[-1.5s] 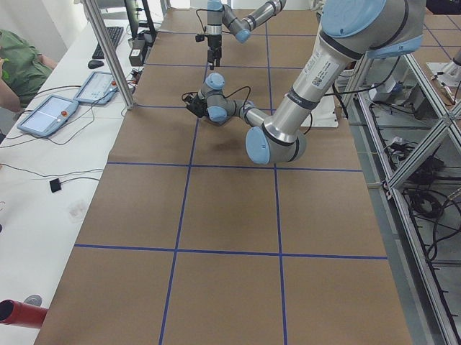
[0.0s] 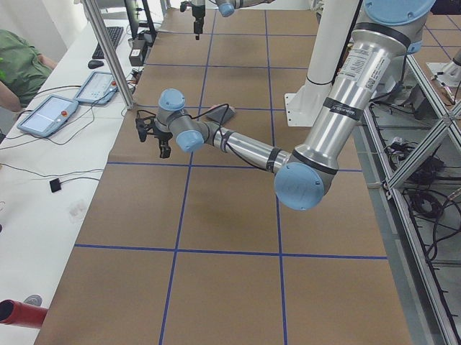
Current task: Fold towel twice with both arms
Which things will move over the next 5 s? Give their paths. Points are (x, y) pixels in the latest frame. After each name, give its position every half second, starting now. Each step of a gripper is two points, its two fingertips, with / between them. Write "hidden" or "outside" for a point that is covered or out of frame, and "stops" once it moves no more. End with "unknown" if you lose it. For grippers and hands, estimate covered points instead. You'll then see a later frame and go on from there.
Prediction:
robot's left gripper: (162, 156)/(158, 138) (155, 191)/(159, 172) (171, 215)/(178, 193) (188, 237)/(195, 213) (199, 228)/(204, 204) (210, 239)/(215, 214) (213, 248)/(219, 223) stops
robot's right gripper: (199, 39)/(203, 33) (209, 19)/(210, 12) (218, 9)/(218, 3) (224, 7)/(225, 1) (227, 6)/(228, 1) (229, 5)/outside (233, 5)/outside (236, 3)/outside (233, 2)/outside stops

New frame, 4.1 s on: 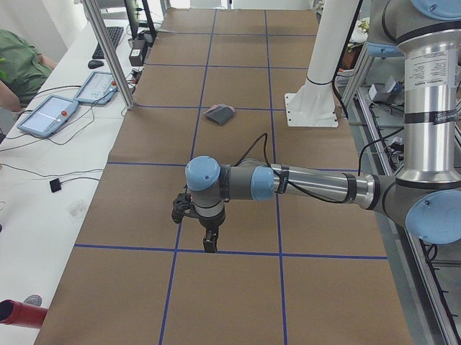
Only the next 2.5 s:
robot's left gripper: (213, 249)/(219, 224) (213, 249)/(219, 224) (213, 249)/(218, 224) (215, 253)/(220, 227) (217, 258)/(221, 233) (217, 260)/(221, 234)

